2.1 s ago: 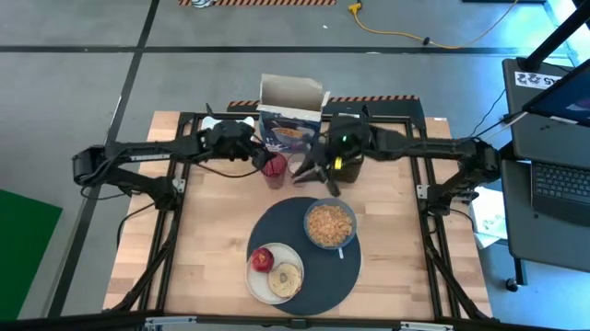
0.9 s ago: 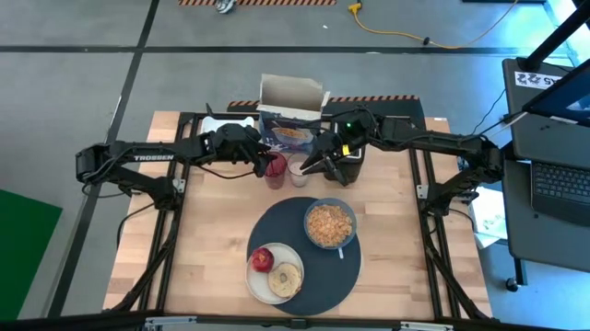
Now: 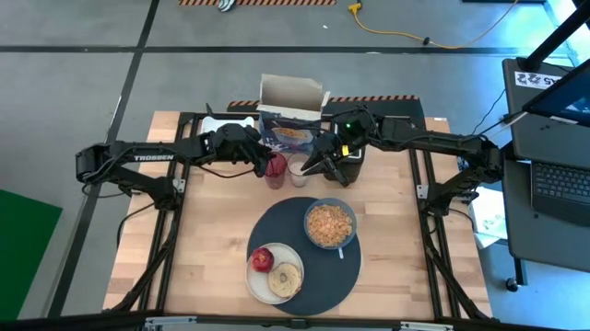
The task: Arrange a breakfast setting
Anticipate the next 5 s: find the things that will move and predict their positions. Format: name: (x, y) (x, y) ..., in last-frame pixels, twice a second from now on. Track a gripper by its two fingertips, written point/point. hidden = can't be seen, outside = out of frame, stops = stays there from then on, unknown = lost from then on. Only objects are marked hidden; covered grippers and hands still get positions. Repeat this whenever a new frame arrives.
gold spoon: (273, 169) (274, 169) (274, 165) (274, 158) (275, 152) (277, 175) (289, 209) (293, 219) (295, 223) stops
robot's left gripper: (273, 150)/(276, 155) (273, 152)/(275, 154) (274, 152)/(274, 153) (274, 143)/(274, 143) (271, 130)/(271, 130) (273, 144)/(273, 144) (290, 185)/(290, 185) (285, 197)/(285, 197) (294, 200)/(294, 200) stops
robot's right gripper: (303, 175)/(301, 171) (303, 175)/(301, 171) (304, 176)/(302, 172) (304, 176)/(302, 172) (304, 174)/(302, 170) (302, 168)/(301, 164) (305, 163)/(304, 159) (315, 159)/(315, 155) (317, 160)/(316, 156) (318, 168)/(317, 163) (318, 168)/(317, 164)

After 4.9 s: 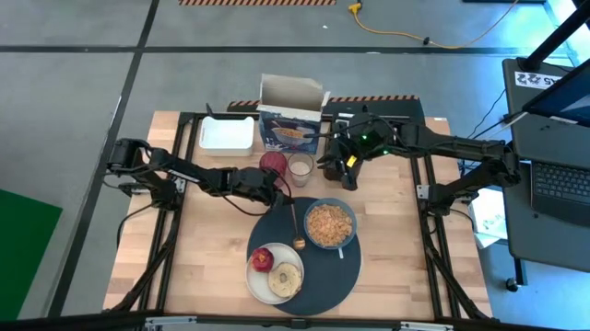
robot's left gripper: (294, 201)/(295, 202) (294, 200)/(297, 202) (297, 197)/(301, 200) (298, 190)/(300, 192) (285, 170)/(282, 174) (276, 152)/(272, 158) (271, 145)/(266, 152) (223, 128)/(219, 136) (199, 134)/(195, 141) (219, 146)/(215, 150) (223, 150)/(221, 154)
robot's right gripper: (318, 168)/(317, 163) (318, 169)/(317, 164) (318, 169)/(317, 164) (317, 175)/(316, 171) (303, 173)/(301, 168) (303, 159)/(302, 153) (319, 169)/(318, 164) (404, 140)/(405, 135) (426, 136)/(428, 132) (410, 144)/(411, 141) (399, 148)/(400, 146)

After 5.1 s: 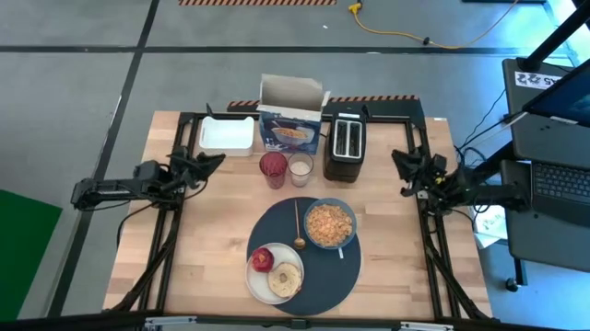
robot's left gripper: (225, 155)/(223, 159) (233, 184)/(233, 185) stops
robot's right gripper: (394, 153)/(394, 150) (380, 165)/(380, 165) (371, 182)/(371, 181) stops

